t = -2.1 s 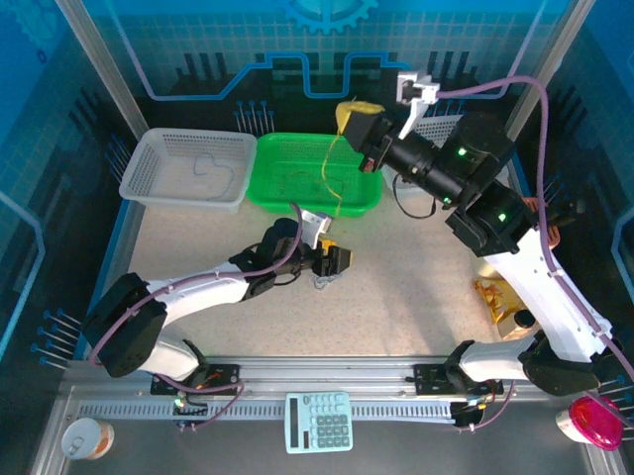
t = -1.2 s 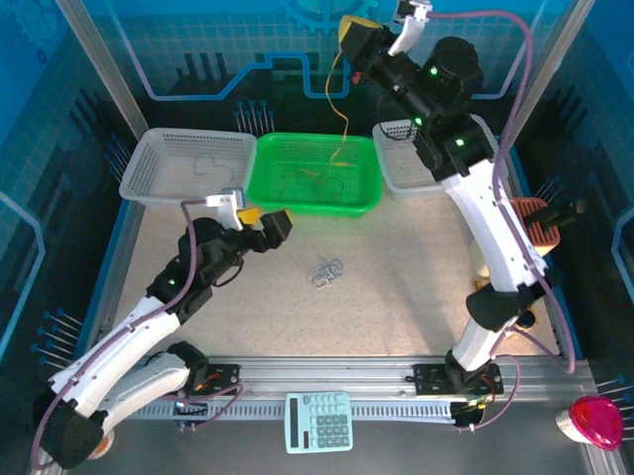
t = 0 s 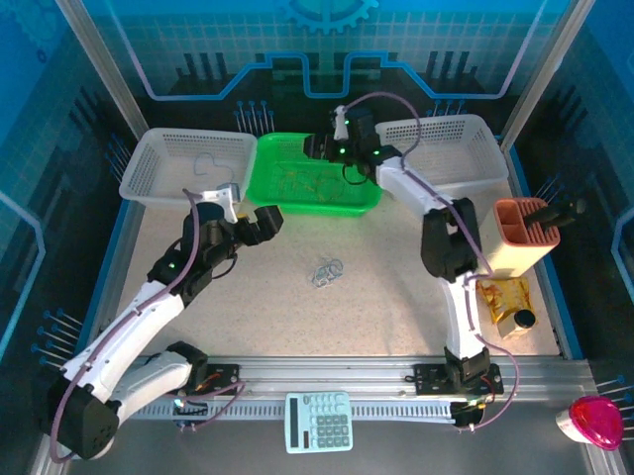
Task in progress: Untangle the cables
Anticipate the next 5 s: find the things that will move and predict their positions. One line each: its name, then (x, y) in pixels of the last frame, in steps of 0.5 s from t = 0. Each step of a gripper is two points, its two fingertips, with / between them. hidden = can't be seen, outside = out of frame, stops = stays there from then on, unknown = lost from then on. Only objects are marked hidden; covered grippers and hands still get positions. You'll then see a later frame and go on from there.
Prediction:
blue cable: (327, 272) (327, 272) (327, 272) (327, 272) (327, 272) (326, 272) (322, 264) (329, 231) (325, 227) (342, 217) (360, 208)
white cable: (325, 273) (325, 273) (325, 273) (325, 273) (325, 273) (324, 273) (321, 268) (329, 239) (324, 237) (317, 245) (311, 252)
robot's left gripper: (248, 216)/(277, 210) (251, 222)/(280, 216) (250, 238)/(279, 231) (259, 243)/(286, 234) (261, 250)/(288, 240) (262, 249)/(288, 240) (266, 249)/(291, 240) (277, 247)/(295, 237) (302, 249)/(314, 245) (313, 245)/(319, 243) (316, 242)/(316, 242)
robot's right gripper: (305, 146)/(324, 148) (329, 160)/(349, 159) (339, 240)/(358, 237) (327, 270)/(344, 266) (315, 268)/(332, 264) (320, 269)/(327, 268) (319, 247)/(320, 246) (329, 215)/(330, 215) (326, 211)/(326, 210) (320, 214)/(320, 214) (331, 206)/(332, 206)

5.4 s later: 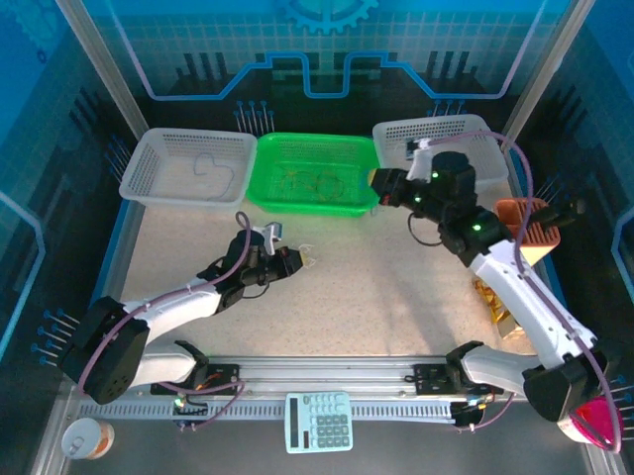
blue cable: (373, 200) (356, 202) (339, 203) (322, 205) (317, 206) (312, 207) (311, 208) (310, 223) (309, 237) (310, 244) (303, 251)
robot's left gripper: (303, 258)/(304, 258) (292, 265)/(304, 261) (284, 245)/(302, 238) (290, 221)/(299, 209) (286, 215)/(292, 203) (288, 216)/(293, 208) (292, 212)/(293, 210) (286, 209)/(287, 209) (296, 176)/(296, 176) (301, 182)/(302, 182) (301, 171)/(301, 171)
robot's right gripper: (371, 174)/(371, 174) (378, 173)/(378, 173) (362, 185)/(363, 185) (332, 191)/(333, 191) (323, 191)/(324, 191) (321, 192)/(322, 192) (320, 193)/(320, 193) (338, 198)/(339, 199) (328, 224)/(348, 220) (302, 224)/(320, 206) (282, 225)/(287, 219)

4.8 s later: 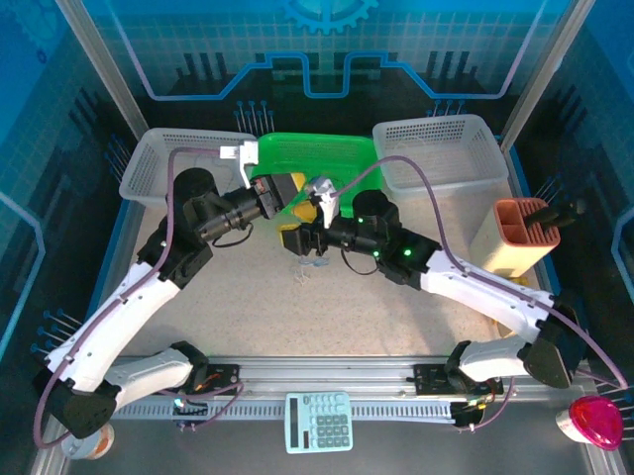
blue cable: (310, 247) (297, 233) (280, 205) (248, 176) (215, 163) (218, 173) stops
robot's left gripper: (303, 177)/(303, 177) (289, 147)/(289, 147) (263, 122)/(263, 122) (214, 95)/(215, 95) (178, 82)/(178, 81) (188, 135)/(206, 119) (171, 126)/(192, 104) (219, 231)/(239, 214) stops
robot's right gripper: (279, 228)/(292, 211) (292, 245)/(296, 241) (295, 261)/(308, 252) (315, 253)/(331, 242) (335, 249)/(352, 240) (339, 256)/(357, 247) (332, 266)/(350, 259) (305, 263)/(322, 260) (298, 266)/(315, 266) (300, 265)/(315, 268) (309, 262)/(309, 263)

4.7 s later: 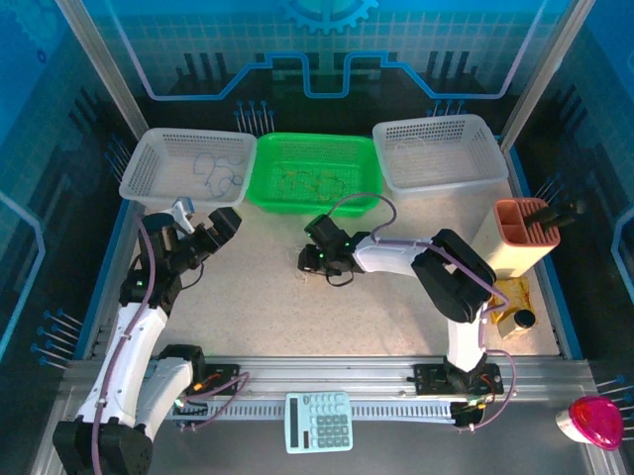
white cable: (301, 267) (304, 266) (309, 241) (306, 226) (312, 229) (317, 233) (315, 236) (312, 239) (311, 240) (311, 239) (316, 236)
robot's left gripper: (219, 233)/(239, 215) (220, 233)/(240, 215) (243, 229)/(256, 214) (281, 220)/(289, 210) (291, 214)/(298, 207) (295, 210)/(295, 210) (290, 208)/(297, 203) (294, 212)/(301, 206) (301, 212)/(305, 209) (299, 217)/(307, 212) (305, 222)/(308, 221)
robot's right gripper: (304, 264)/(314, 266) (308, 261)/(309, 261) (311, 235)/(311, 235) (310, 228)/(310, 228) (310, 232)/(310, 232) (316, 234)/(317, 234) (325, 239)/(326, 239) (318, 240)/(318, 239) (313, 242)/(314, 241) (315, 241)/(315, 241) (314, 236)/(314, 236)

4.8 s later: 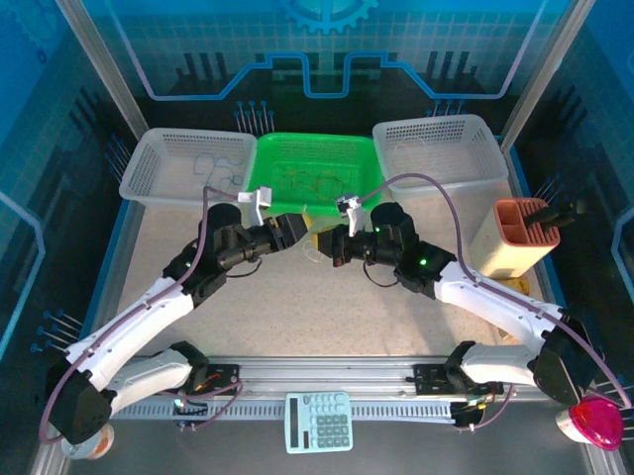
white cable: (312, 239) (321, 231) (329, 228) (326, 223) (318, 207) (319, 199) (320, 188) (316, 179) (319, 179) (322, 193) (321, 200)
robot's left gripper: (301, 224)/(311, 221) (306, 217)/(306, 217) (305, 199)/(305, 199) (314, 182)/(314, 182) (318, 170)/(319, 170) (320, 163)/(320, 163) (312, 128)/(312, 128) (308, 119)/(308, 119) (319, 128)/(319, 128) (320, 127)/(320, 127) (320, 120)/(320, 120)
robot's right gripper: (313, 236)/(314, 236) (326, 237)/(326, 237) (345, 242)/(346, 242) (338, 251)/(339, 251) (329, 243)/(346, 233) (294, 217)/(312, 200) (311, 234)/(314, 232) (323, 243)/(340, 235) (317, 218)/(338, 199) (303, 206)/(304, 205) (314, 236)/(318, 234)

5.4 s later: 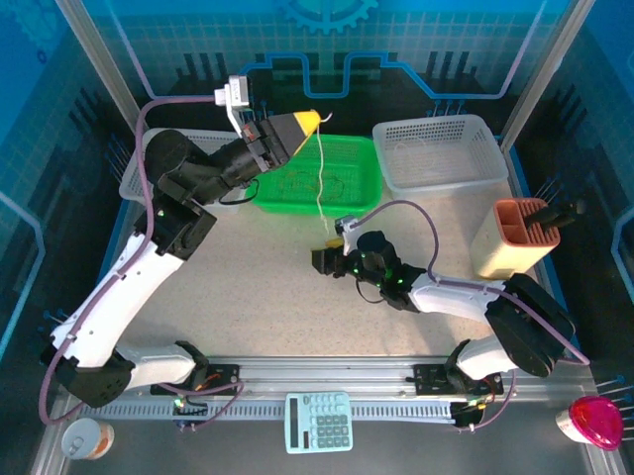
white cable: (323, 198) (299, 170) (313, 191) (329, 186) (349, 165) (368, 143) (403, 113) (416, 132) (419, 157) (420, 163) (420, 163)
robot's left gripper: (318, 116)/(318, 116) (316, 114)/(316, 114) (323, 136)/(323, 136) (325, 138)/(325, 138) (328, 145)/(328, 144) (330, 159)/(339, 149) (293, 178)/(305, 163) (276, 182)/(289, 170) (269, 189)/(284, 179) (217, 188)/(251, 184) (185, 231)/(222, 226)
robot's right gripper: (313, 251)/(327, 244) (320, 264)/(336, 258) (342, 234)/(360, 221) (326, 213)/(347, 195) (322, 186)/(327, 183) (372, 110)/(373, 110) (407, 84)/(408, 84) (414, 95)/(420, 96) (404, 129)/(429, 133) (397, 157)/(434, 156) (415, 213)/(452, 212)

